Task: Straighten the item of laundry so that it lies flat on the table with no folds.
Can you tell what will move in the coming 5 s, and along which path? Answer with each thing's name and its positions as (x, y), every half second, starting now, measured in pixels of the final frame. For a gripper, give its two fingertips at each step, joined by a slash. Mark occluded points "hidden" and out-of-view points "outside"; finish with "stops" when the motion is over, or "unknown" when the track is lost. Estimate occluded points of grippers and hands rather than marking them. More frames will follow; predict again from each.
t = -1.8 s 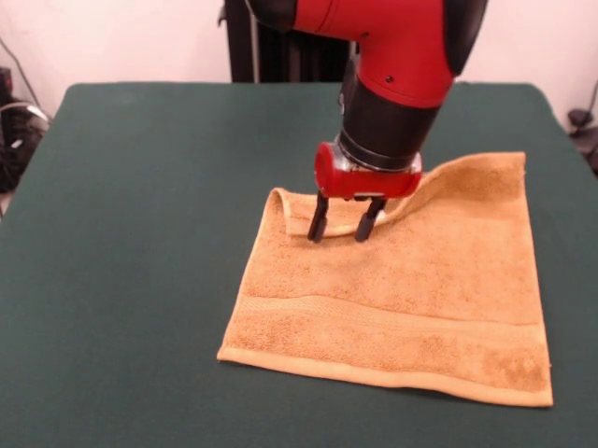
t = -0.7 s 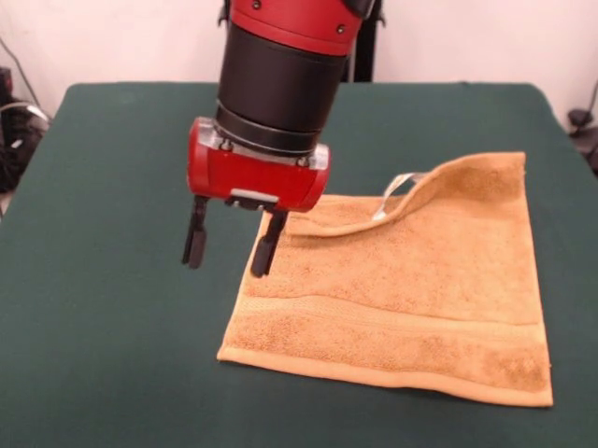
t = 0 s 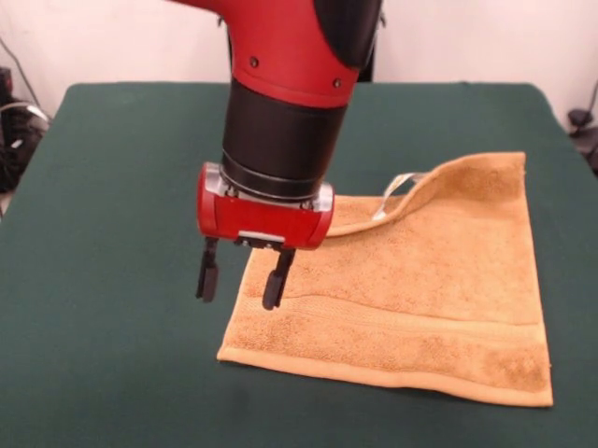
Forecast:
gripper: (264, 307)/(216, 300) (278, 302)/(234, 297) (286, 299)/(241, 293) (300, 292)/(252, 285) (312, 296)/(264, 289) (316, 299)/(269, 292) (316, 299)/(269, 293) (316, 297)/(269, 291) (319, 293)/(273, 287) (322, 283)/(277, 277) (329, 266)/(285, 261)

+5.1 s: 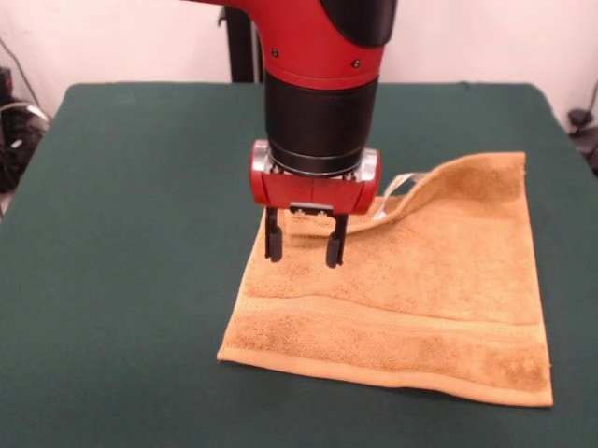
gripper: (329, 266)/(285, 261) (318, 259)/(274, 253) (328, 258)/(284, 252) (352, 253)/(307, 247) (354, 250)/(310, 243) (351, 257)/(307, 250) (352, 285)/(309, 279) (355, 293)/(316, 284) (371, 285)/(334, 272) (372, 277)/(334, 263) (373, 276)/(334, 262)

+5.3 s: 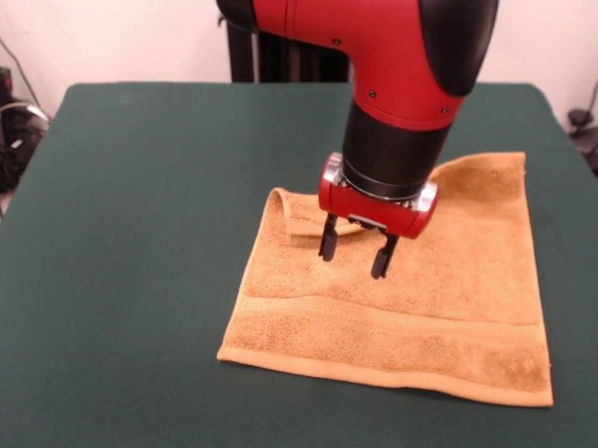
gripper: (372, 276)/(334, 262) (360, 272)/(322, 257) (342, 241)/(299, 223) (341, 192)/(294, 174) (346, 160)/(299, 143) (360, 146)/(314, 129) (368, 144)/(322, 127) (369, 137)/(323, 121) (362, 138)/(316, 121) (351, 141)/(306, 124) (349, 142)/(304, 125)

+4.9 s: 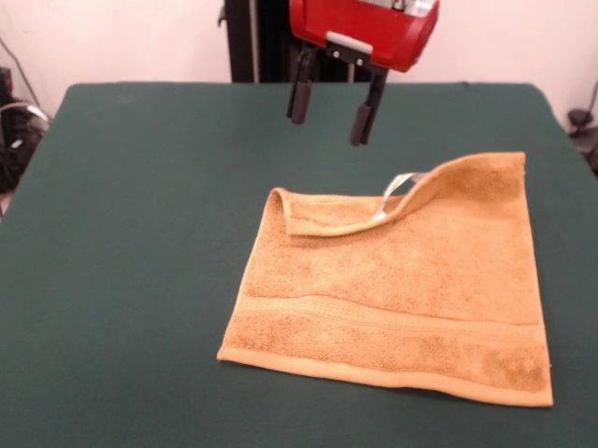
gripper: (350, 142)/(305, 125) (346, 154)/(302, 137) (333, 163)/(291, 145) (298, 163)/(257, 145) (295, 177)/(254, 158) (297, 191)/(258, 173) (307, 212)/(270, 194) (325, 224)/(290, 208) (342, 226)/(306, 210) (351, 226)/(315, 209) (356, 221)/(322, 203)

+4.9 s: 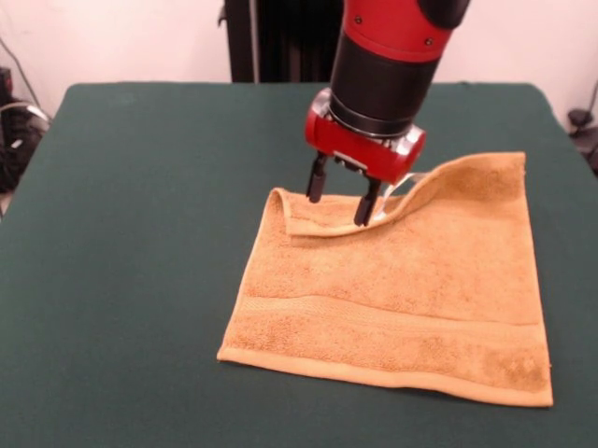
gripper: (355, 222)/(321, 204) (361, 218)/(328, 197) (376, 216)/(345, 193) (378, 218)/(349, 194) (363, 228)/(337, 204) (370, 239)/(348, 213) (389, 236)/(369, 209) (391, 232)/(371, 205) (397, 226)/(376, 199) (404, 219)/(382, 192) (405, 218)/(383, 191)

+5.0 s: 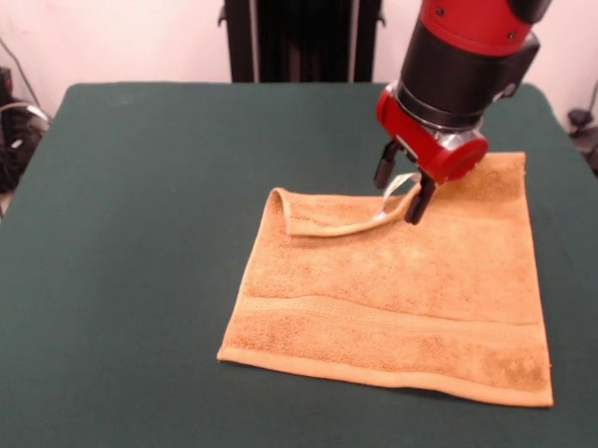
gripper: (405, 218)/(383, 191) (402, 218)/(381, 191) (399, 216)/(378, 189) (401, 201)/(379, 173) (423, 191)/(401, 163) (443, 201)/(414, 173) (433, 215)/(403, 186) (410, 236)/(383, 205) (416, 300)/(389, 268) (419, 321)/(395, 289) (414, 294)/(394, 263)

